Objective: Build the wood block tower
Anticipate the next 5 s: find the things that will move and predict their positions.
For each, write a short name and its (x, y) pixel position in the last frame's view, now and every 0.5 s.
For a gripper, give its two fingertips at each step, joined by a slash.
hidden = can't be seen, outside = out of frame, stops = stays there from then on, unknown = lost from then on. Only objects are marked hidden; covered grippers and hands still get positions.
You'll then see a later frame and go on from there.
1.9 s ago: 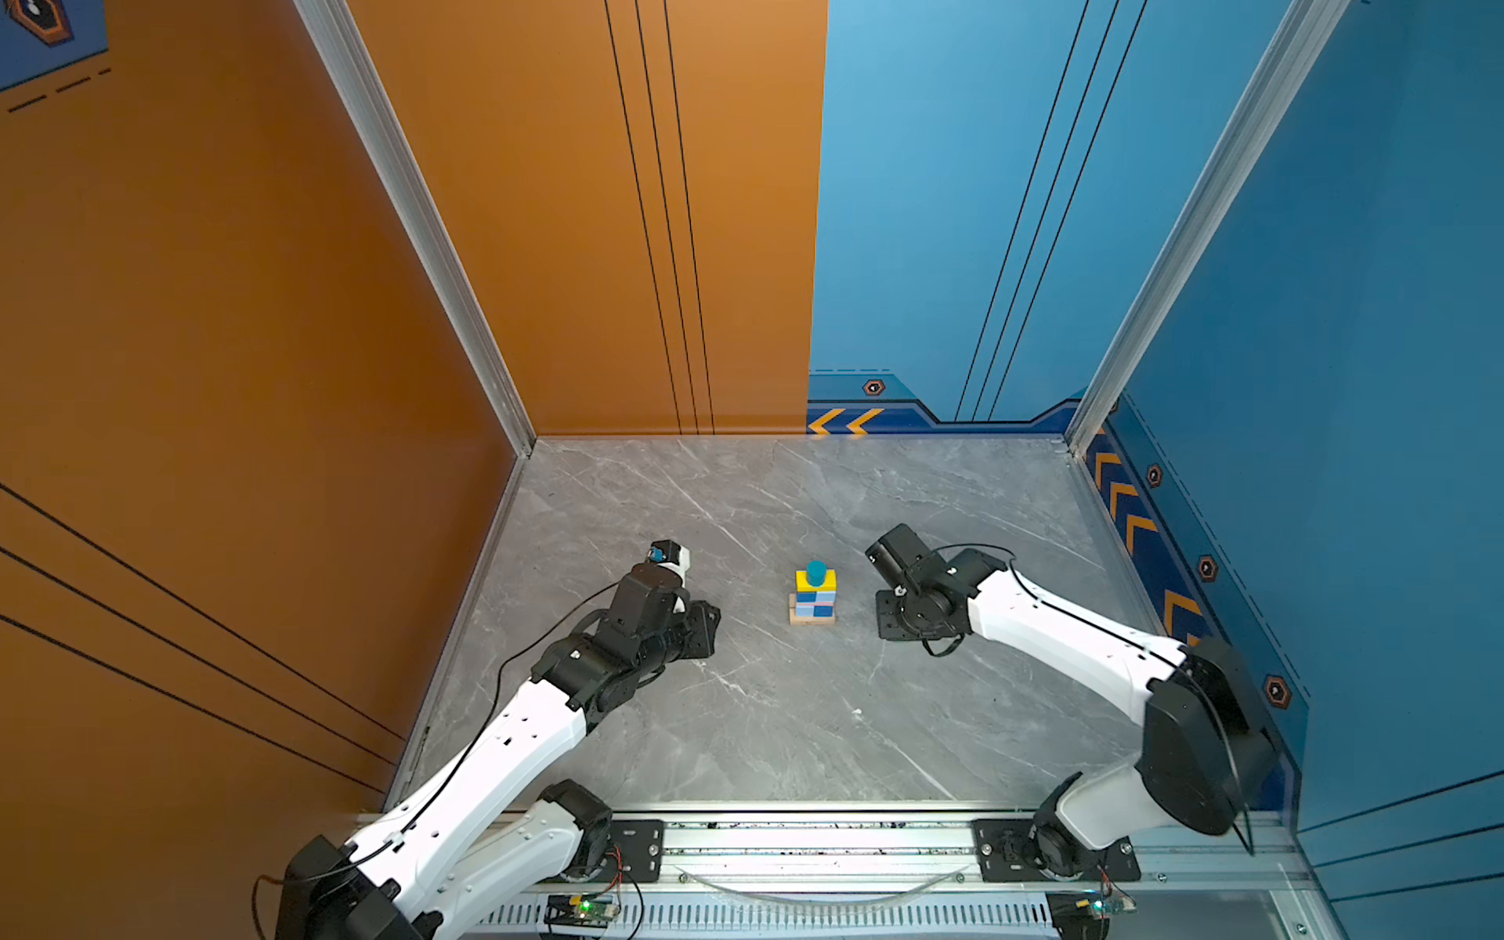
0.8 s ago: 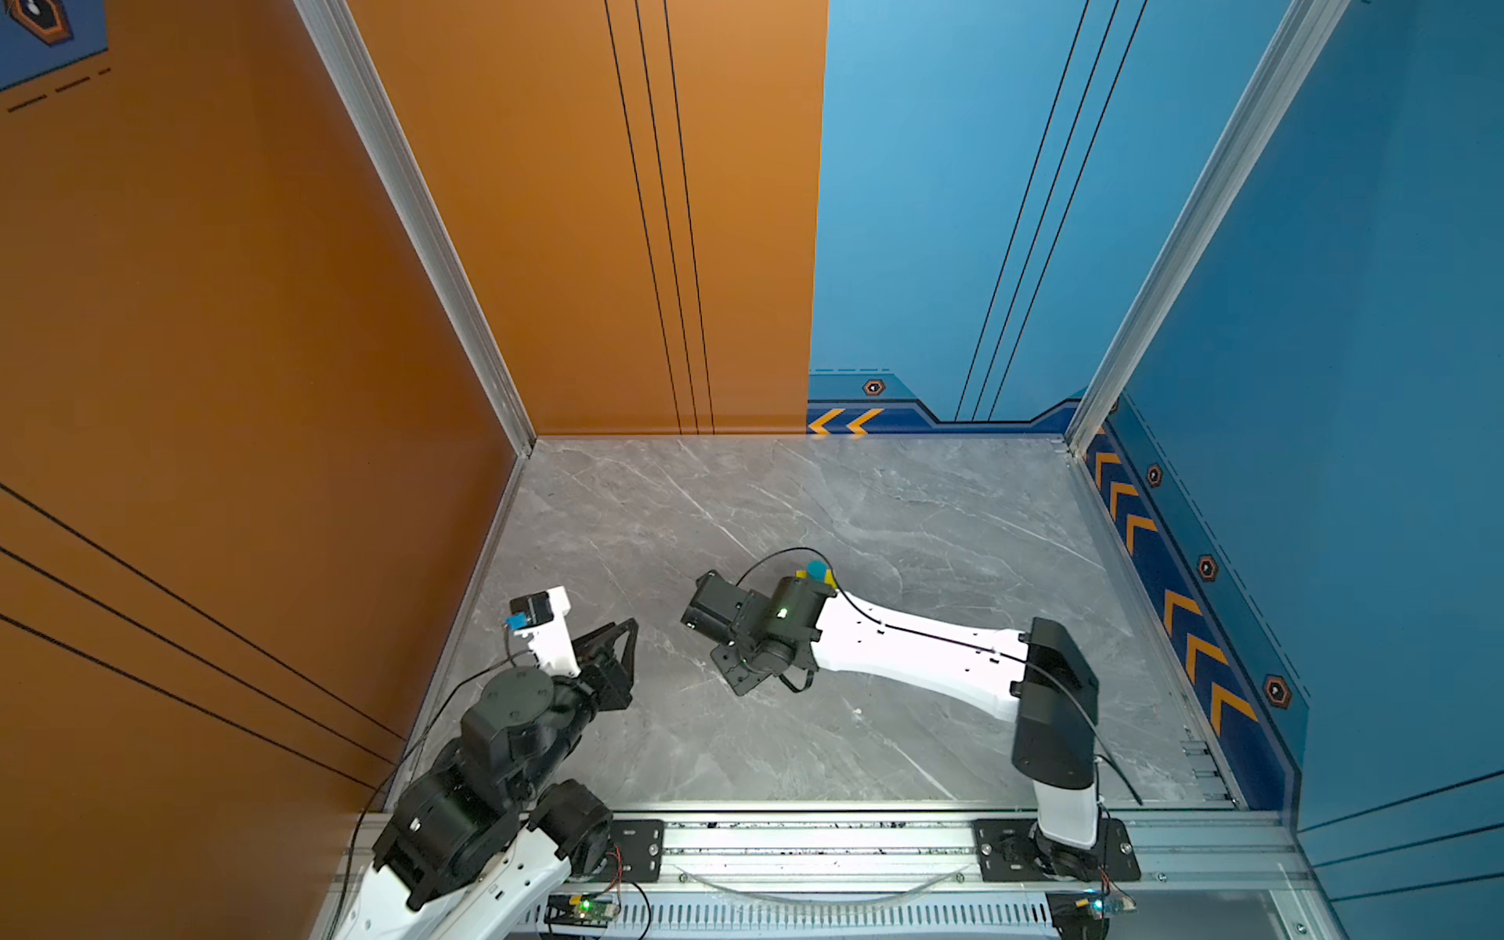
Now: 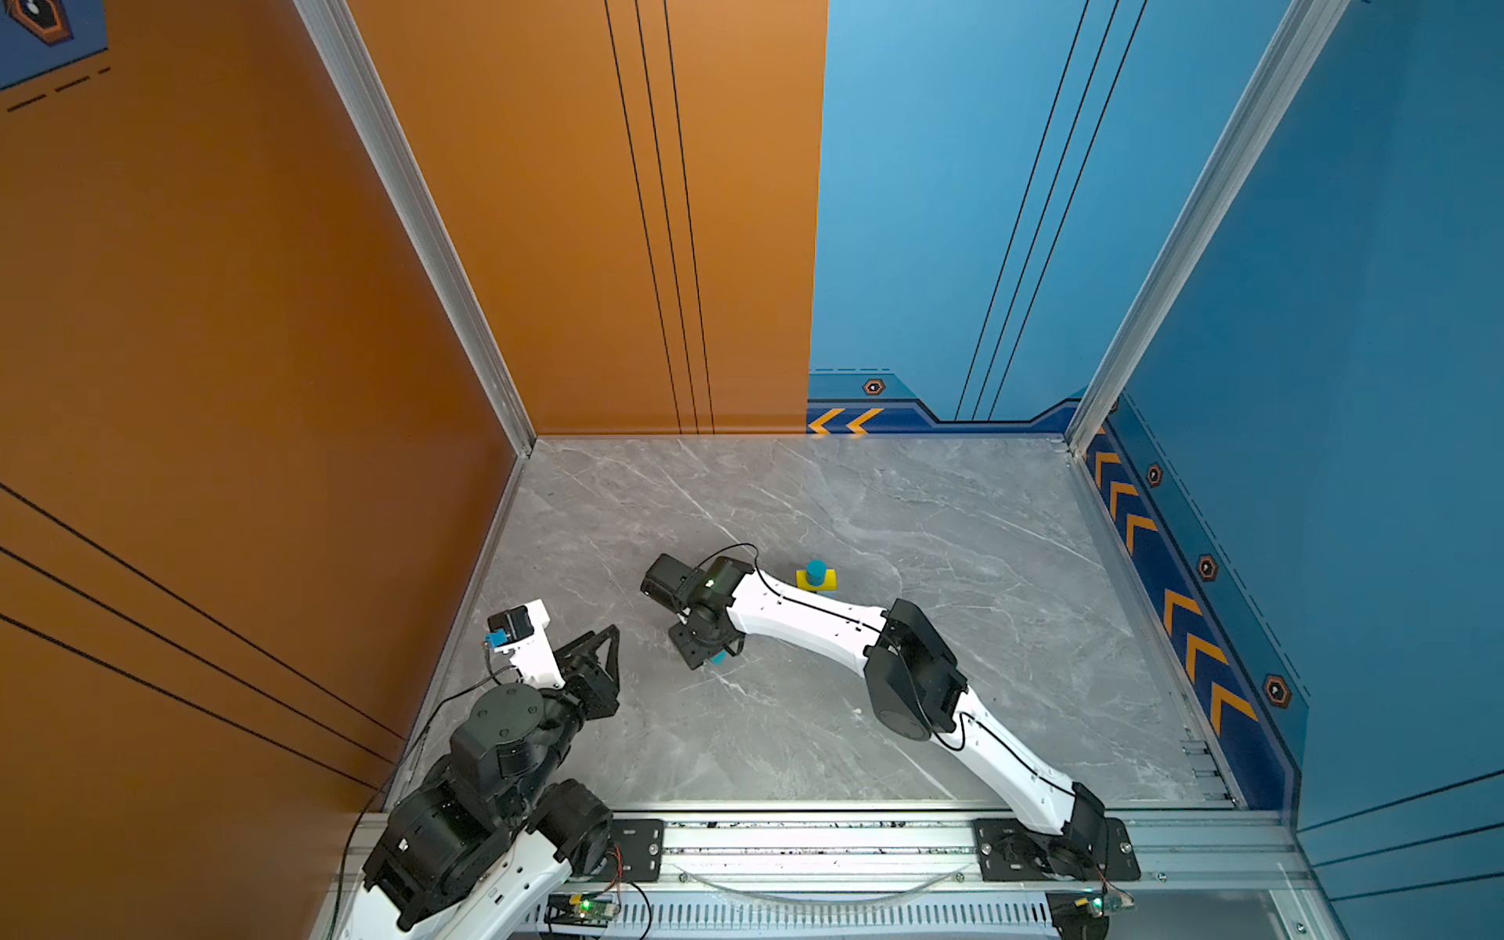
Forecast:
robot's left gripper: (599, 635)/(619, 630) (596, 635)/(619, 630) (635, 637)/(671, 627) (668, 658)/(706, 637) (689, 653)/(724, 628) (699, 645)/(731, 622) (698, 642)/(730, 618) (698, 656)/(734, 630) (698, 659)/(728, 637) stops
robot's right gripper: (691, 654)/(717, 636) (678, 625)/(715, 602) (784, 535)/(829, 520) (905, 533)/(944, 537) (936, 529)/(970, 541) (942, 531)/(975, 545) (941, 532)/(972, 546) stops

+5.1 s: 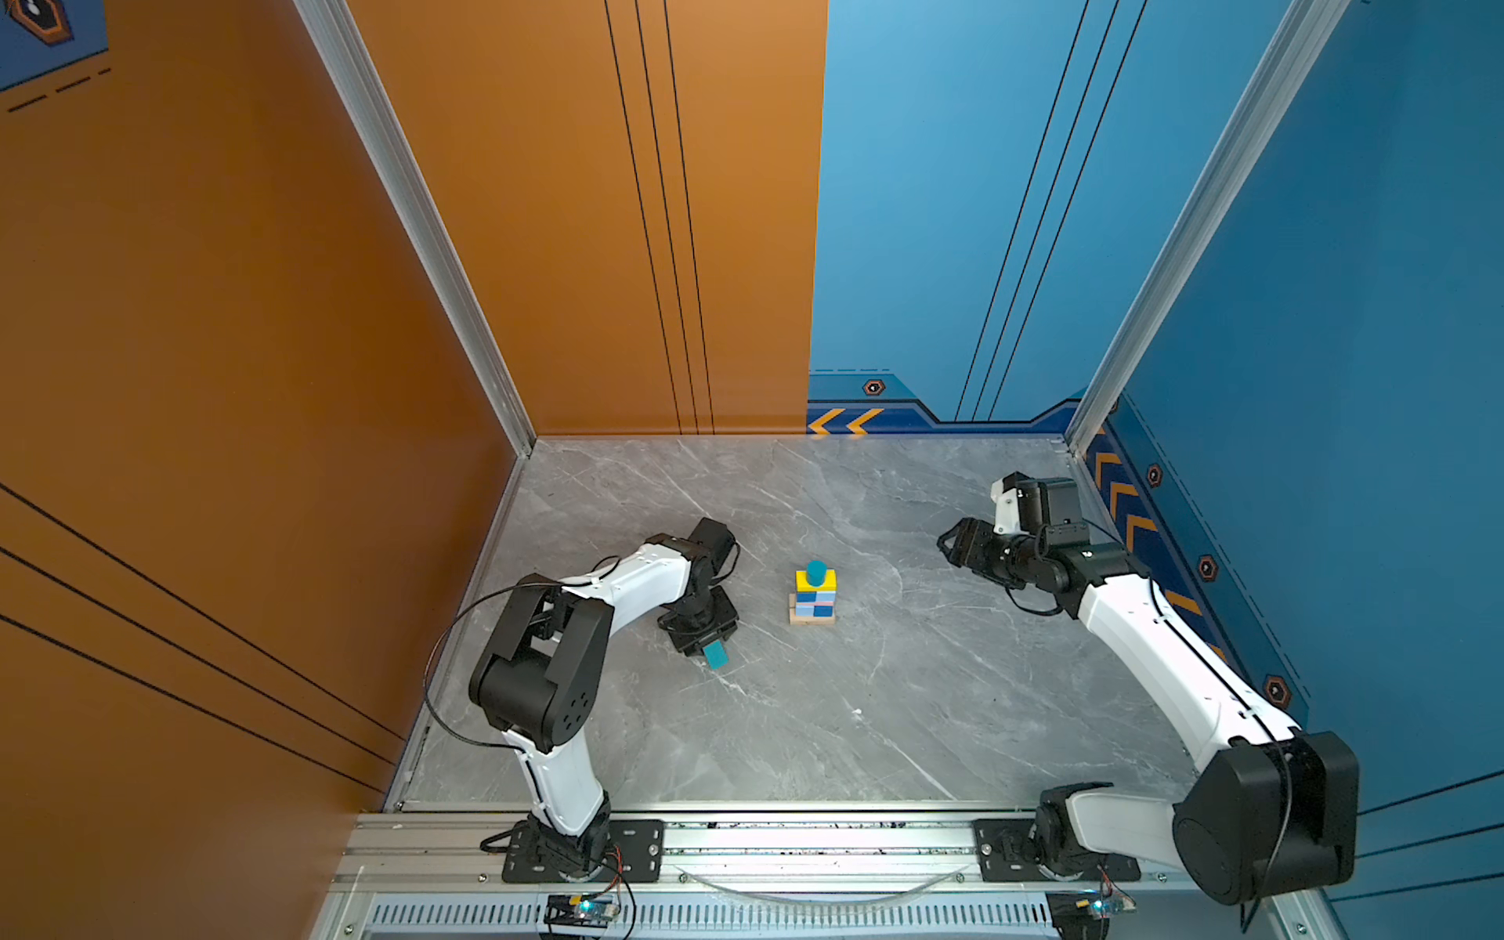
teal arch block: (714, 651) (714, 651) (716, 651) (717, 651) (717, 651) (714, 620) (716, 562) (766, 536) (808, 540) (818, 559) (816, 562)
robot's left gripper: (703, 650)/(725, 638) (703, 646)/(727, 636) (704, 647)/(727, 639) (708, 645)/(729, 639) (711, 649)/(727, 645) (708, 631)/(725, 628) (711, 555)/(730, 558) (758, 515)/(773, 524) (807, 527)/(815, 542) (813, 540)/(816, 557) (814, 551)/(816, 567)

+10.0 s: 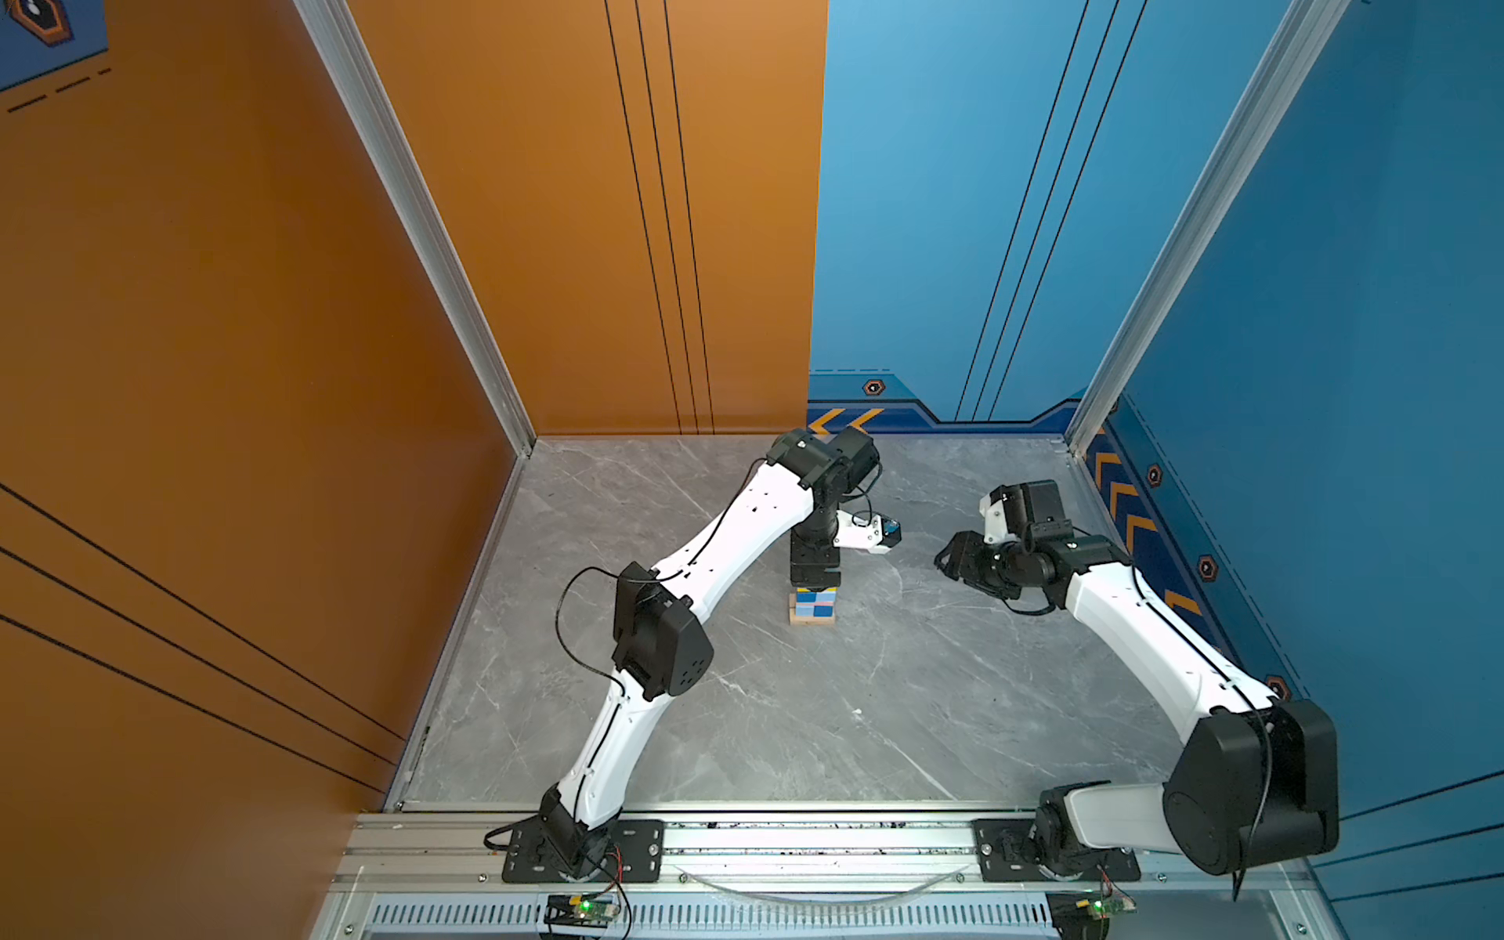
robot's left gripper: (818, 535)/(818, 589) (822, 529)/(823, 586) (804, 488)/(819, 530) (767, 544)/(767, 544) (763, 568)/(763, 568) (755, 567)/(755, 567) stops
robot's right gripper: (936, 561)/(963, 573) (938, 558)/(965, 569) (948, 557)/(953, 559) (907, 604)/(907, 604) (855, 627)/(856, 628) (831, 616)/(832, 616) (822, 610)/(823, 610) (824, 604)/(824, 604) stops

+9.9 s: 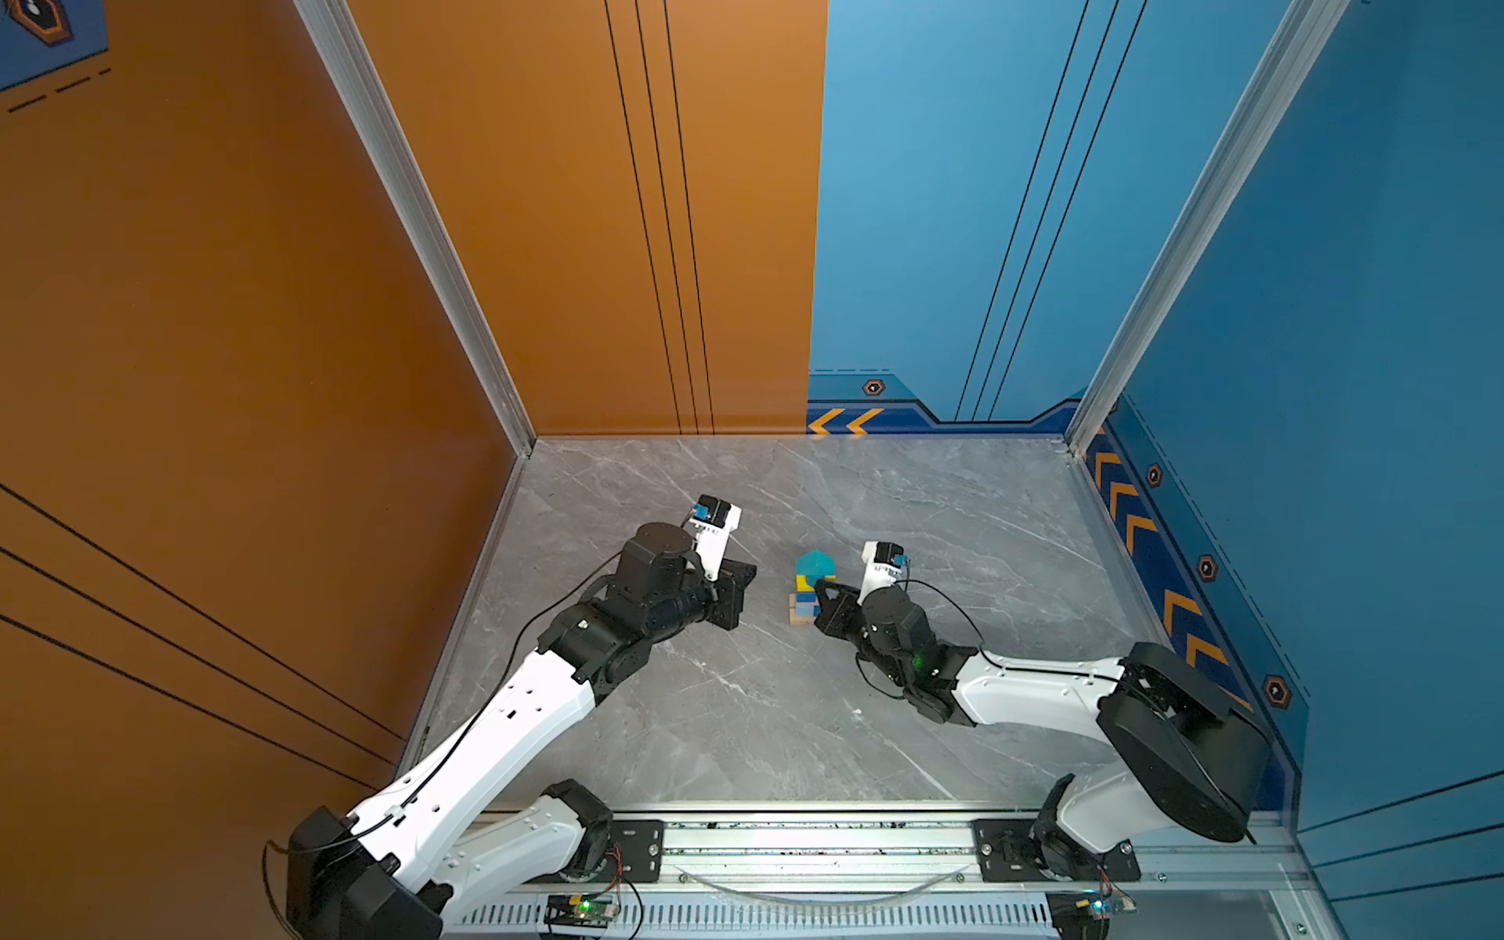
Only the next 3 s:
robot's left gripper: (754, 571)/(754, 571) (760, 577)/(760, 577) (738, 579)/(739, 580) (626, 569)/(657, 569) (567, 581)/(627, 572) (589, 571)/(646, 571) (597, 563)/(652, 564)
robot's right gripper: (817, 585)/(817, 585) (828, 601)/(828, 601) (955, 579)/(955, 579) (996, 562)/(1014, 568) (979, 548)/(1034, 563) (968, 570)/(1022, 574) (966, 564)/(1021, 566)

